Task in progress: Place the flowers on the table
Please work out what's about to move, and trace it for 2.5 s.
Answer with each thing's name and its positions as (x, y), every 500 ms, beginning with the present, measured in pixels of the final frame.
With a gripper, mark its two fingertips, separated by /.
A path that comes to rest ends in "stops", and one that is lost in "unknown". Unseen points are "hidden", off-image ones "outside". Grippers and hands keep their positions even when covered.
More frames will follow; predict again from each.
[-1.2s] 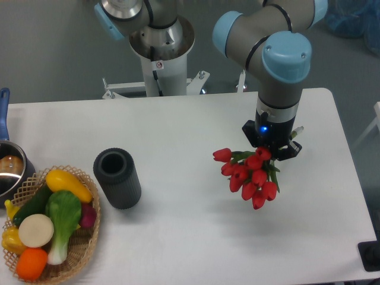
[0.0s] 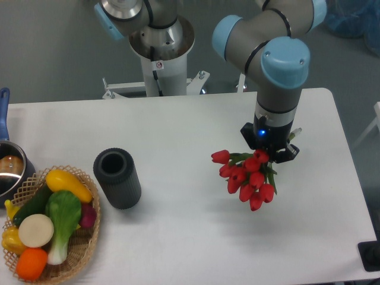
bunch of red tulips: (250, 173) (240, 184) (236, 191) (235, 207) stops
gripper: (269, 164)/(262, 160) (259, 175)/(252, 170) (254, 181)/(246, 176) (252, 186)/(241, 177) (258, 188)/(237, 172) (267, 186)/(237, 167)

